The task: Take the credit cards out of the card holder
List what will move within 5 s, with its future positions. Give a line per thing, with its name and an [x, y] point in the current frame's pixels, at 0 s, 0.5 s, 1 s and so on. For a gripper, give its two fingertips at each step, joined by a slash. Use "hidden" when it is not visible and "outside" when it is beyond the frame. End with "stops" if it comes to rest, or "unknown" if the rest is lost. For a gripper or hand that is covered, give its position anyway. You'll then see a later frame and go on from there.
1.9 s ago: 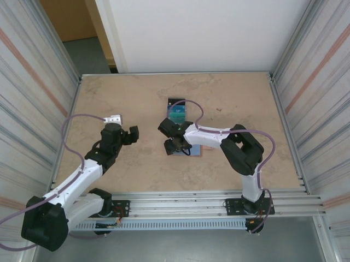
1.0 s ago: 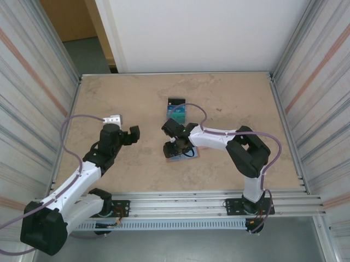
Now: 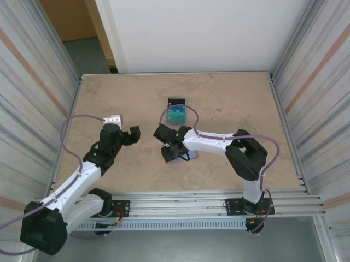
pink card holder: [180, 152] [181, 151] [183, 151] [184, 150] [185, 149] stops
robot's left gripper: [116, 129]/[135, 126] [116, 129]/[135, 127] [116, 129]/[136, 127] [127, 126]/[147, 129] [127, 126]/[147, 129] [129, 126]/[149, 129] [143, 133]/[162, 139] [155, 137]/[172, 144] [156, 140]/[173, 147] stops
robot's right gripper: [167, 157]/[175, 153] [167, 159]/[176, 154] [169, 157]/[175, 154] [174, 153]/[179, 151] [178, 148]/[185, 146] [188, 147]/[195, 146] [195, 147]/[202, 146] [194, 138]/[202, 138] [186, 143]/[190, 144] [184, 148]/[187, 148] [184, 149]/[186, 149]

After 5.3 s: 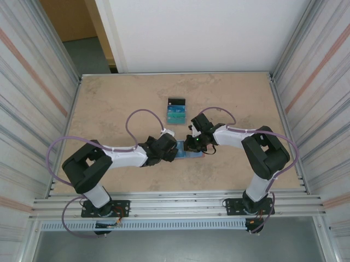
robot's left gripper: [156, 141]/[173, 149] [156, 141]/[173, 149] [155, 140]/[172, 148] [155, 140]/[172, 148] [155, 140]/[172, 148] [154, 140]/[171, 148] [154, 140]/[171, 148] [155, 140]/[172, 148] [156, 139]/[172, 148] [162, 135]/[179, 144] [163, 139]/[180, 147]

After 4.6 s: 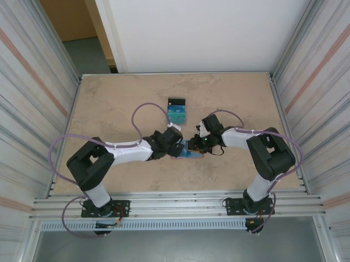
blue credit card: [185, 149] [186, 149] [185, 148] [185, 146] [185, 144] [185, 141] [183, 141] [181, 145] [179, 144] [177, 136] [176, 127]
robot's left gripper: [162, 136]/[179, 145] [163, 139]/[180, 147] [162, 139]/[179, 147] [162, 139]/[179, 147] [161, 140]/[177, 148] [157, 127]/[175, 135] [167, 127]/[177, 137] [176, 140]/[178, 143] [178, 143]/[178, 143] [172, 133]/[172, 133] [171, 128]/[171, 128]
robot's right gripper: [187, 148]/[191, 150] [187, 148]/[191, 150] [186, 148]/[187, 148] [185, 147]/[185, 147] [191, 146]/[191, 146] [192, 141]/[193, 141] [185, 140]/[185, 140] [182, 146]/[182, 146] [184, 142]/[187, 137] [187, 135]/[192, 132] [181, 130]/[185, 127]

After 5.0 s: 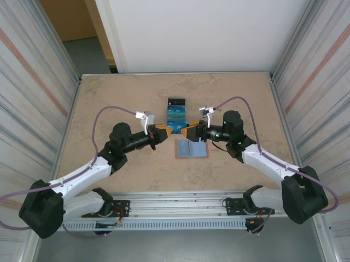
blue credit card: [176, 127] [177, 126] [179, 130] [179, 137] [180, 139] [179, 138] [176, 124] [176, 108] stops
robot's left gripper: [171, 128]/[171, 128] [171, 126]/[171, 126] [162, 119]/[167, 126] [176, 127]/[179, 136] [180, 131]/[181, 137] [181, 138]/[181, 138] [174, 119]/[174, 119] [175, 104]/[175, 104] [179, 102]/[179, 103] stops
robot's right gripper: [181, 130]/[185, 127] [179, 129]/[179, 128] [183, 134]/[183, 133] [183, 139]/[183, 139] [183, 141]/[183, 141] [183, 142]/[183, 141] [185, 137]/[192, 129] [191, 128]/[206, 122] [195, 124]/[211, 121] stops

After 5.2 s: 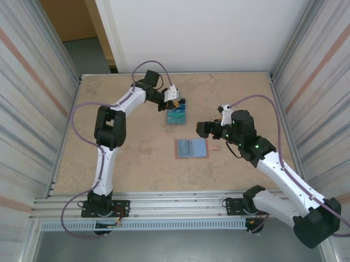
blue credit card: [177, 108] [177, 109] [175, 110] [173, 112] stops
robot's left gripper: [179, 105]/[179, 105] [178, 107]/[178, 107] [176, 111]/[176, 111] [173, 114]/[173, 114] [172, 108]/[173, 111] [167, 100]/[169, 106] [143, 89]/[159, 101] [115, 109]/[136, 112] [110, 120]/[130, 119] [112, 122]/[132, 121] [113, 122]/[133, 121]
robot's right gripper: [197, 123]/[213, 121] [197, 123]/[213, 121] [197, 124]/[213, 123] [196, 124]/[212, 123] [193, 127]/[209, 124] [190, 127]/[209, 123] [186, 136]/[202, 133] [179, 150]/[190, 147] [176, 151]/[188, 148] [176, 153]/[188, 150] [174, 153]/[184, 151]

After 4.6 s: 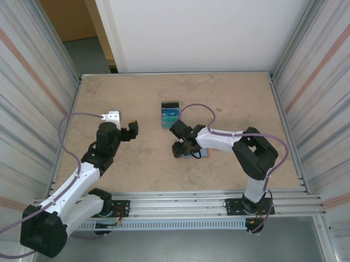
robot's left gripper: [112, 122]/[133, 121] [113, 122]/[133, 121] [112, 121]/[133, 120] [113, 121]/[133, 120] [113, 121]/[133, 120] [113, 120]/[134, 120] [114, 120]/[134, 120] [114, 120]/[134, 120] [114, 120]/[135, 120] [116, 119]/[136, 120] [120, 119]/[140, 121]
robot's right gripper: [177, 153]/[188, 150] [174, 154]/[183, 151] [175, 154]/[182, 152] [175, 154]/[183, 152] [176, 152]/[185, 150] [177, 153]/[186, 151] [176, 156]/[186, 153] [176, 156]/[185, 153] [179, 154]/[185, 152] [185, 148]/[192, 146] [197, 145]/[205, 144]

